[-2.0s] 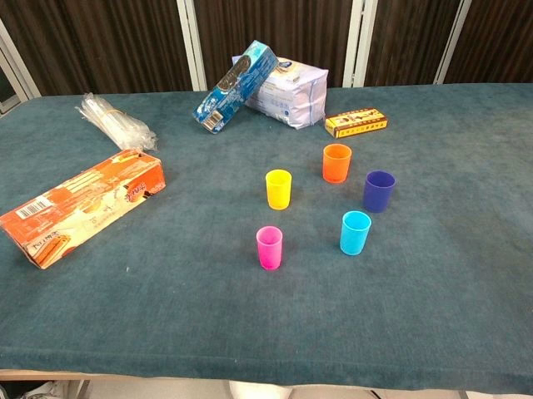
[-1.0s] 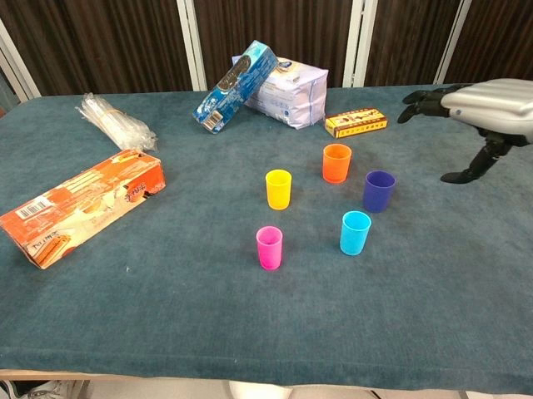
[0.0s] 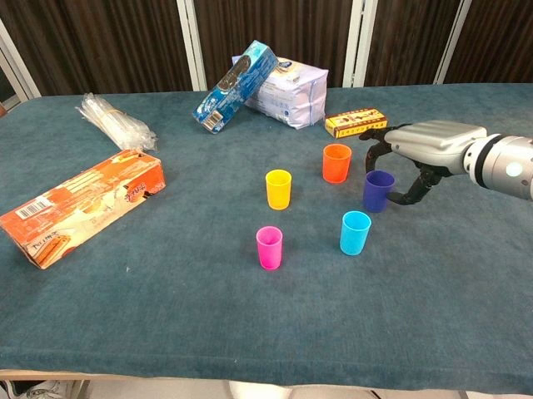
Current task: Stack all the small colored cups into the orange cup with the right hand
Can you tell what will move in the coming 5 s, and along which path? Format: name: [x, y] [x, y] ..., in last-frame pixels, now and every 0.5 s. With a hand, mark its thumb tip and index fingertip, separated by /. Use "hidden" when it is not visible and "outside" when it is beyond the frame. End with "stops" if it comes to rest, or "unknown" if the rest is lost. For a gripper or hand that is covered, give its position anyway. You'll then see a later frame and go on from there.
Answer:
dark blue cup: [378, 191] [370, 136] [349, 129] [338, 158] [336, 162] hidden hidden [336, 162] stops
yellow cup: [278, 190] [278, 190] [278, 190] [278, 190] [278, 190] [278, 190] [280, 188] [312, 124] [349, 123] [340, 142] [336, 160]
right robot hand: [389, 196]/[370, 172] [381, 142]/[368, 116] [358, 136]/[347, 110] [354, 151]/[338, 116] [325, 162]/[298, 113] [298, 189]/[277, 155] [282, 196]/[270, 173] [311, 131]/[301, 110] [348, 129]/[340, 109] [336, 146]/[322, 119] [322, 169]/[290, 113]

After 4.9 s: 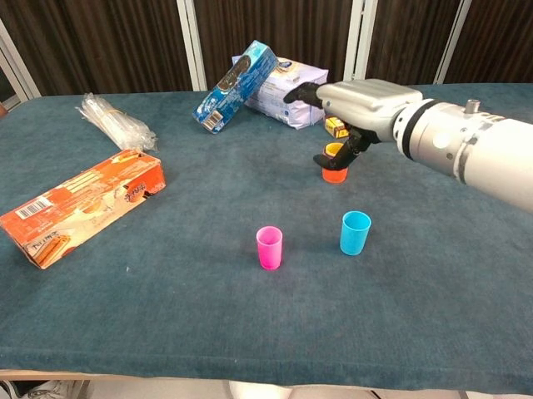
light blue cup: [355, 233] [355, 233] [355, 233] [356, 217] [346, 135] [345, 130] [339, 150] [336, 159] stops
right robot hand: [316, 158]/[286, 101] [349, 214]/[306, 164] [360, 237]/[324, 202] [361, 224]/[340, 204] [346, 141]/[336, 124] [344, 135]/[336, 118] [343, 147]/[326, 107] [322, 208]/[282, 151] [300, 253]/[261, 211] [286, 252]/[263, 227] [281, 248]/[265, 227]

